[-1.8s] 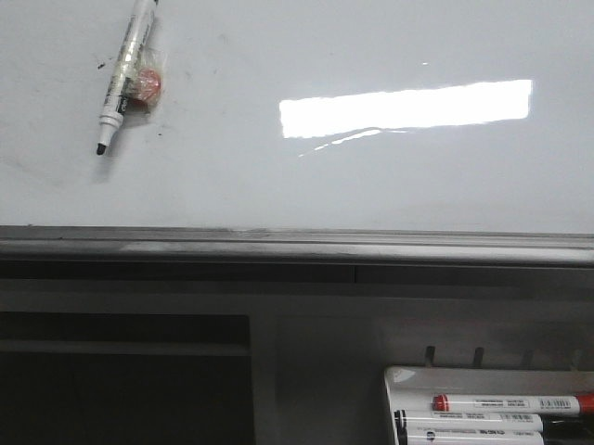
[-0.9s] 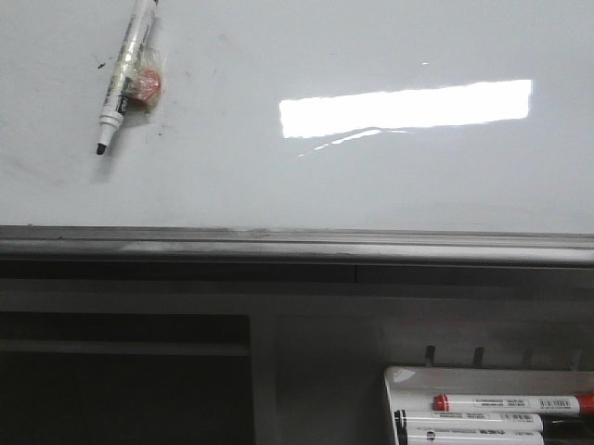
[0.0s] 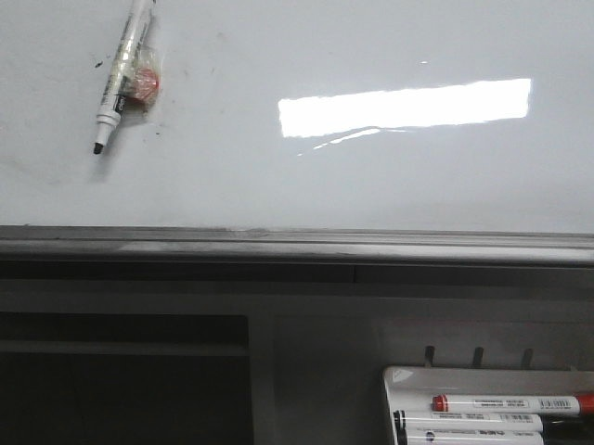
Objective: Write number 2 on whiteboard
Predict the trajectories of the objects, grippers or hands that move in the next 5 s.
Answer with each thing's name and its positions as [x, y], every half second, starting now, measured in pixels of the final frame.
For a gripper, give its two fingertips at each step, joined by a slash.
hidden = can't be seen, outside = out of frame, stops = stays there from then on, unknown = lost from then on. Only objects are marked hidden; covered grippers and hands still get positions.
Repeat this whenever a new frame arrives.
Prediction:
black marker with taped red magnet: [127, 71] [127, 71] [127, 71] [129, 72] [162, 74] hidden hidden hidden hidden hidden hidden
left gripper: outside outside outside [165, 88]/[150, 11] [162, 131]/[167, 44] outside outside outside outside outside outside

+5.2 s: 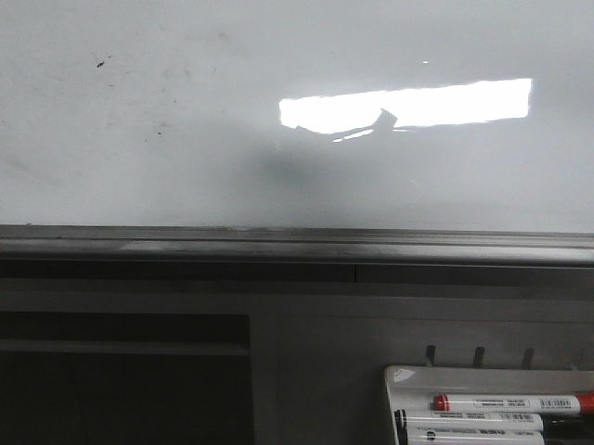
black marker with taped red magnet: hidden [277, 0] [338, 0] [346, 30] [335, 70] [457, 76] hidden hidden hidden hidden hidden
right gripper: outside outside outside [355, 19]/[360, 9] [338, 60]/[348, 49] [466, 66]/[477, 54] outside outside outside outside outside

